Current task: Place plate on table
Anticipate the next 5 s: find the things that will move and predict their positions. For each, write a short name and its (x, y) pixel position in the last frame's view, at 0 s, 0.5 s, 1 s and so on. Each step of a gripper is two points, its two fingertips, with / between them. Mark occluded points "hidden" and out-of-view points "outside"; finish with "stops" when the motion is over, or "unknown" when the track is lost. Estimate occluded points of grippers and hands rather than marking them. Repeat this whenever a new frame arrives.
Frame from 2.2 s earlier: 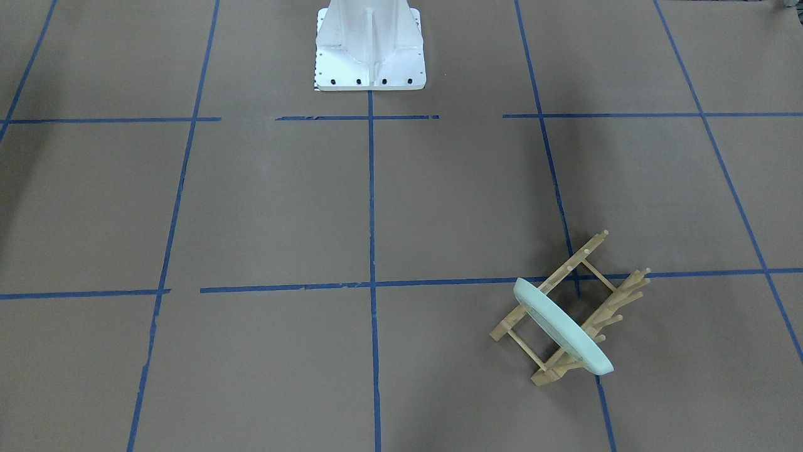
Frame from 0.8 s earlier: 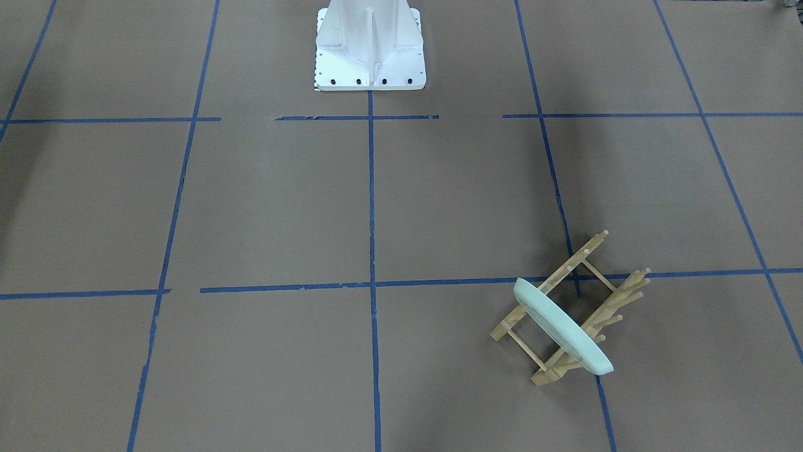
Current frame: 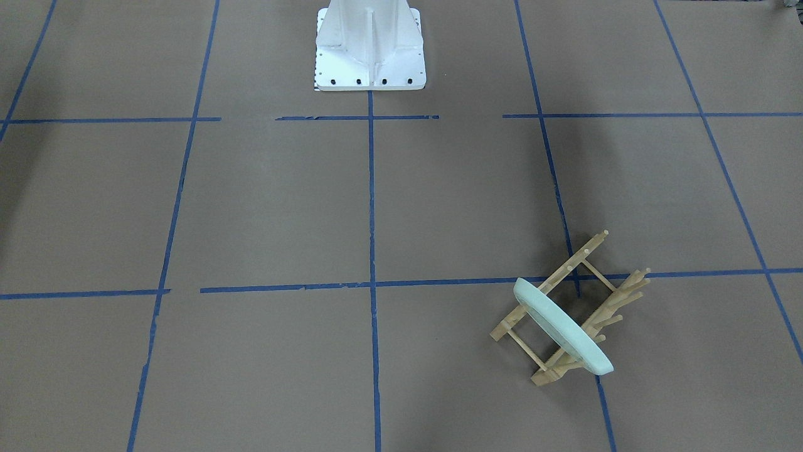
pale green plate: (563, 326) (563, 326) (563, 326) (563, 326) (563, 328) (562, 329) (566, 321) (575, 304) (574, 272) (527, 227) (479, 182)
robot's left gripper: outside (780, 194)/(750, 186) (666, 241)/(639, 242) (610, 297)/(589, 313) (571, 319)/(556, 340) (554, 323)/(545, 335) (554, 313)/(553, 314) (576, 290)/(575, 291) (557, 249)/(557, 249) (453, 201)/(452, 203) (436, 189)/(435, 190)

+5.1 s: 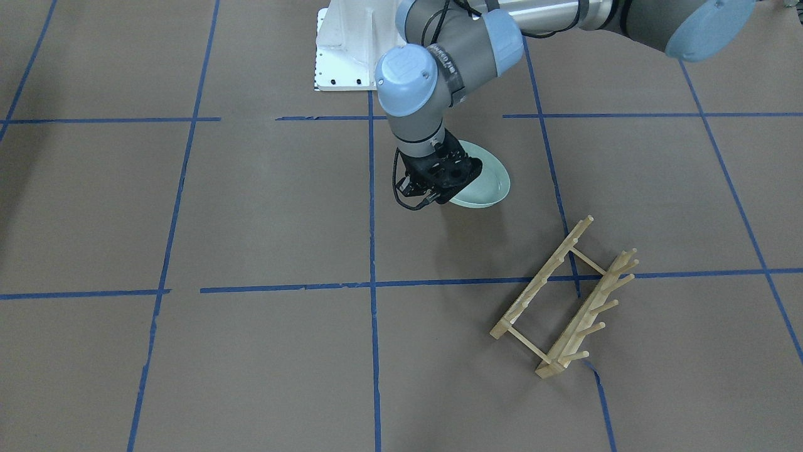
robot's left gripper: (435, 191)/(433, 193) (462, 192)/(447, 200) (560, 210)/(510, 219) (751, 230)/(685, 229) outside outside outside outside outside stops

